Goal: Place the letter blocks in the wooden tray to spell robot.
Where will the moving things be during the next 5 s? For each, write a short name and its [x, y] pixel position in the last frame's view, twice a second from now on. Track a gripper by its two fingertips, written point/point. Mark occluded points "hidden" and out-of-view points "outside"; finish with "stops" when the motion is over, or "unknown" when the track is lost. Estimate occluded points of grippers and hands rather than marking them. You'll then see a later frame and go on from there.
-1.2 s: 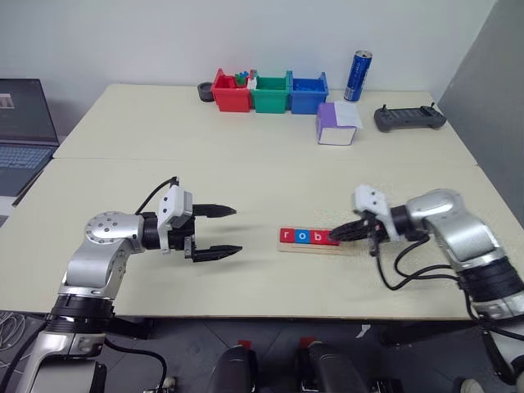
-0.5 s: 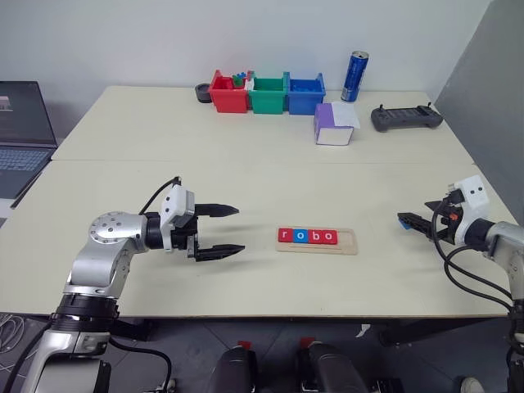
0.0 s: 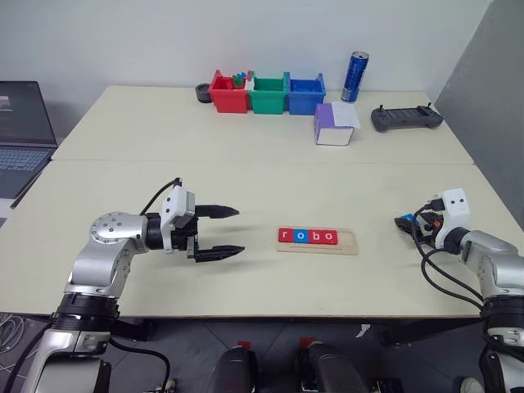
blue letter t block: [409, 220] [411, 226] [394, 239] [391, 243] [383, 239] [373, 233] [356, 227] [346, 233] [343, 235] [342, 237] [342, 239]
left gripper: [239, 212]/[245, 248] [242, 213]/[246, 249] [246, 214]/[248, 250] [245, 214]/[248, 250] [240, 217]/[243, 253] [237, 219]/[240, 255] stops
right gripper: [412, 212]/[395, 219] [413, 219]/[397, 226] [398, 234]/[380, 238] [409, 224]/[393, 249] [396, 223]/[391, 250] [377, 224]/[374, 245] [360, 220]/[358, 236] [350, 225]/[349, 241] [346, 228]/[346, 243] [345, 228]/[345, 245] [341, 221]/[343, 252]

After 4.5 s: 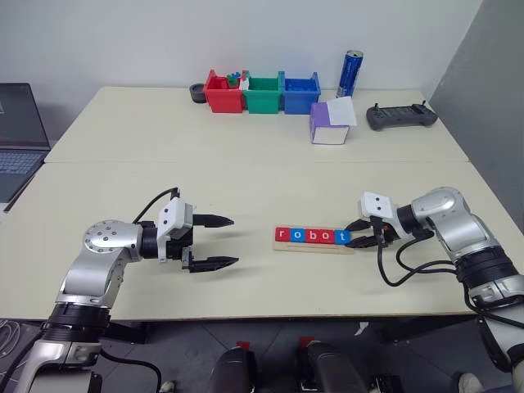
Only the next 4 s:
left gripper: [234, 222]/[239, 259] [234, 221]/[239, 258] [235, 219]/[240, 257] [236, 217]/[240, 254] [236, 216]/[240, 253] [236, 218]/[240, 255] [232, 217]/[237, 253] [225, 211]/[230, 249] [216, 205]/[222, 243]
right gripper: [345, 228]/[345, 245] [341, 221]/[343, 252] [344, 220]/[346, 245] [348, 232]/[348, 242] [344, 242]/[344, 244] [334, 256]/[335, 258] [346, 252]/[345, 258] [385, 234]/[382, 249] [425, 224]/[420, 251]

